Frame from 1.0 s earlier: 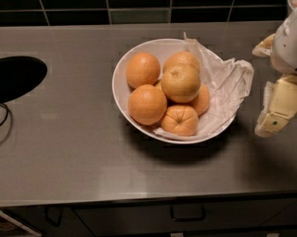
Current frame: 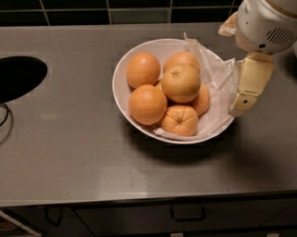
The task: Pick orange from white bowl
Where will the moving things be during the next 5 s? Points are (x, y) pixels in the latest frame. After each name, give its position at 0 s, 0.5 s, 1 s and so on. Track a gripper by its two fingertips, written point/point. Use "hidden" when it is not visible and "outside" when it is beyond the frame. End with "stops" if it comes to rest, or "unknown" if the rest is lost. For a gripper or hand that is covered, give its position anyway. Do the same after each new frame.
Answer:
robot gripper: (235, 113)/(221, 32) (220, 108)/(202, 30) (216, 108)/(197, 33) (213, 109)/(195, 38) (206, 108)/(189, 44) (199, 108)/(183, 51) (194, 107)/(179, 54) (190, 107)/(175, 55) (187, 107)/(171, 56) (186, 106)/(171, 57) (185, 104)/(171, 58)

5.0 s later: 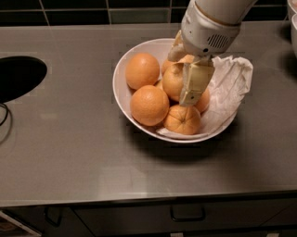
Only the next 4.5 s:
robot gripper: (185, 104)/(171, 58) (187, 104)/(174, 59) (188, 103)/(175, 59) (188, 103)/(176, 60) (188, 103)/(177, 61) stops

